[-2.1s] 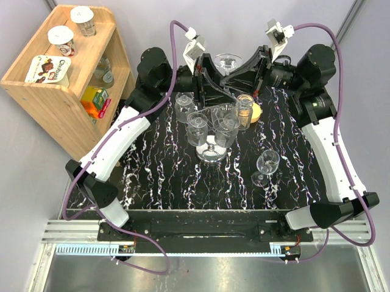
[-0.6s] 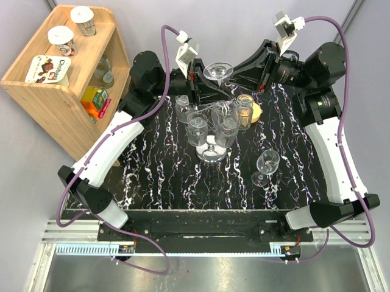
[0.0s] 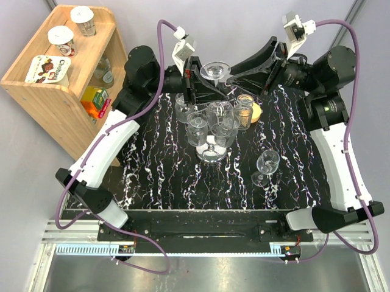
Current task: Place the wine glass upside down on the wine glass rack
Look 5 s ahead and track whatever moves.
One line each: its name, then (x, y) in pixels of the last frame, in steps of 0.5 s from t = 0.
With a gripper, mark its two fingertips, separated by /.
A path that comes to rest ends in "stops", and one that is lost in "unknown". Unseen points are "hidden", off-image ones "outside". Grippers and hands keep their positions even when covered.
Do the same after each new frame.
clear wine glass: (219, 95) (201, 83) (157, 62) (167, 70) (180, 80) (189, 88) (194, 91) (197, 91) (200, 88) (192, 80) (171, 65)
clear ribbed tumbler: (185, 107) (185, 107) (185, 107) (185, 107) (185, 107) (185, 107) (186, 106) (187, 105) (190, 103) stops
robot's left gripper: (227, 94)/(227, 96) (210, 81)/(210, 83) (164, 56)/(165, 58) (172, 68)/(173, 70) (187, 78)/(188, 80) (194, 87)/(194, 89) (200, 92)/(200, 94) (204, 92)/(204, 94) (208, 90)/(208, 92) (197, 73)/(197, 75) (176, 65)/(177, 66)
robot's right gripper: (228, 79)/(228, 69) (229, 82)/(232, 71) (230, 82)/(235, 72) (229, 86)/(233, 76) (228, 86)/(233, 77) (229, 88)/(234, 80) (229, 89)/(234, 81) (230, 90)/(235, 82) (228, 88)/(232, 82) (227, 88)/(232, 82) (214, 85)/(220, 75)

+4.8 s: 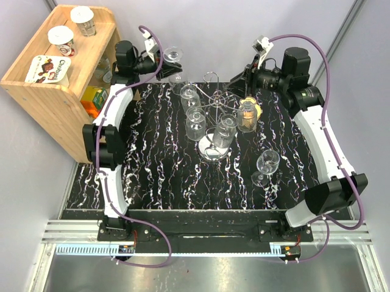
clear wine glass: (175, 71) (163, 55) (179, 66) (199, 74) (207, 80) (212, 87) (214, 87) (213, 84) (213, 85) (213, 86) (205, 83)
robot's left gripper: (182, 67)/(182, 69) (170, 51)/(171, 53) (190, 64)/(190, 66) (208, 72)/(208, 74) (219, 80)/(219, 82) (222, 85)/(222, 87) (223, 85)/(223, 88) (222, 81)/(222, 84) (221, 82)/(221, 85) (219, 85)/(218, 88) (216, 90)/(216, 93)
robot's right gripper: (224, 88)/(230, 81) (204, 84)/(211, 72) (200, 85)/(206, 68) (219, 75)/(224, 55) (215, 66)/(222, 54) (214, 70)/(221, 59) (216, 68)/(219, 64) (223, 66)/(223, 66) (226, 66)/(226, 66) (227, 69)/(227, 69) (234, 61)/(235, 59)

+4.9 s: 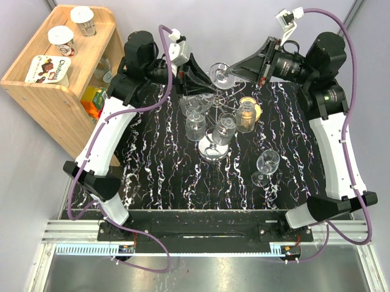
clear wine glass: (211, 87) (188, 71) (166, 54) (171, 60) (185, 73) (196, 84) (196, 85) (196, 84) (200, 86) (202, 88) (205, 88)
robot's left gripper: (218, 87)/(217, 90) (215, 87)/(215, 90) (175, 48)/(176, 51) (165, 52)/(165, 54) (182, 70)/(182, 72) (200, 85)/(200, 87) (200, 86)/(199, 88) (202, 84)/(202, 86) (208, 86)/(208, 88) (209, 89)/(208, 91) (212, 89)/(211, 90)
robot's right gripper: (229, 68)/(229, 68) (233, 58)/(237, 56) (234, 59)/(239, 56) (234, 64)/(239, 61) (233, 68)/(238, 65) (236, 78)/(241, 75) (237, 77)/(242, 75) (237, 78)/(242, 76) (237, 79)/(243, 77) stops

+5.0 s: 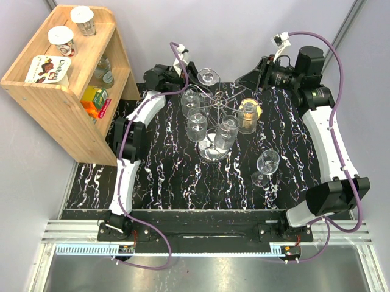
clear ribbed tumbler: (247, 118) (246, 117) (246, 117) (246, 117) (246, 117) (245, 116) (244, 112) (244, 110) stops
robot's right gripper: (237, 81)/(242, 79) (239, 84)/(245, 82) (241, 89)/(247, 86) (240, 89)/(247, 87) (237, 91)/(244, 90) (236, 90)/(240, 90) (235, 88)/(237, 88) (233, 87)/(236, 87) stops

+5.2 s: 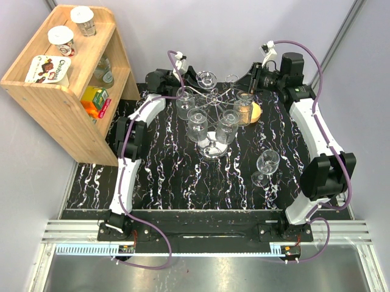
clear wine glass: (204, 90) (200, 89) (196, 87) (193, 83) (191, 85) (189, 89) (189, 92) (191, 92) (193, 90) stops
clear ribbed tumbler: (185, 104) (183, 106) (181, 108) (180, 109) (180, 108) (180, 109) (179, 111) (179, 111) (181, 109) (183, 105) (183, 105)
clear ribbed tumbler: (243, 109) (240, 106) (238, 104) (236, 104) (236, 104) (236, 105) (235, 105) (236, 106) (237, 107) (239, 106) (240, 104)
robot's left gripper: (211, 89)/(210, 91) (205, 90)/(205, 92) (202, 86)/(202, 88) (198, 80)/(198, 82) (195, 84)/(194, 86) (192, 90)/(191, 92) (193, 93)/(192, 95) (194, 92)/(193, 99) (185, 80)/(184, 97) (169, 77)/(169, 91) (166, 68)/(163, 81)
robot's right gripper: (231, 87)/(233, 87) (226, 85)/(227, 85) (223, 85)/(225, 84) (222, 85)/(223, 84) (222, 84)/(224, 84) (222, 85)/(224, 84) (221, 85)/(222, 85) (222, 85)/(223, 85) (223, 86)/(225, 86) (223, 94)/(232, 90) (231, 97)/(243, 91)

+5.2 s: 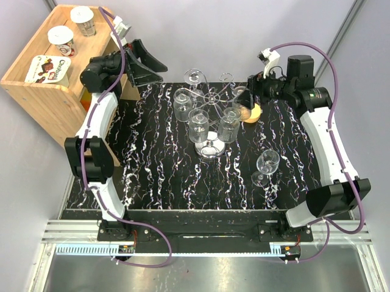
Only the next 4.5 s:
clear wine glass: (195, 89) (195, 89) (195, 89) (195, 89) (195, 89) (196, 90) (197, 90) (202, 92) (206, 93) (207, 93)
clear ribbed tumbler: (183, 105) (183, 105) (183, 105) (183, 105) (183, 105) (183, 104) (182, 103) (180, 98) (181, 96) (183, 96)
clear ribbed tumbler: (199, 126) (199, 126) (199, 126) (199, 126) (199, 126) (197, 126) (194, 125) (188, 126) stops
clear ribbed tumbler: (229, 125) (229, 125) (229, 125) (229, 126) (230, 126) (229, 127) (224, 127) (216, 132) (214, 135) (214, 135)
clear ribbed tumbler: (241, 104) (240, 104) (240, 104) (240, 104) (241, 104) (241, 106) (240, 108) (236, 116) (236, 120) (238, 121)
robot's left gripper: (167, 68)/(162, 77) (162, 49)/(172, 57) (190, 82)/(203, 96) (207, 86)/(216, 99) (212, 94)/(215, 99) (212, 94)/(213, 96) (210, 95)/(210, 97) (208, 98)/(208, 100) (208, 100)/(208, 102) (213, 96)/(213, 106)
robot's right gripper: (235, 101)/(248, 92) (237, 103)/(250, 94) (238, 107)/(249, 96) (238, 111)/(250, 100) (243, 114)/(255, 102) (246, 120)/(258, 108) (253, 130)/(266, 117) (259, 138)/(270, 124) (266, 144)/(276, 131) (270, 165)/(278, 154)

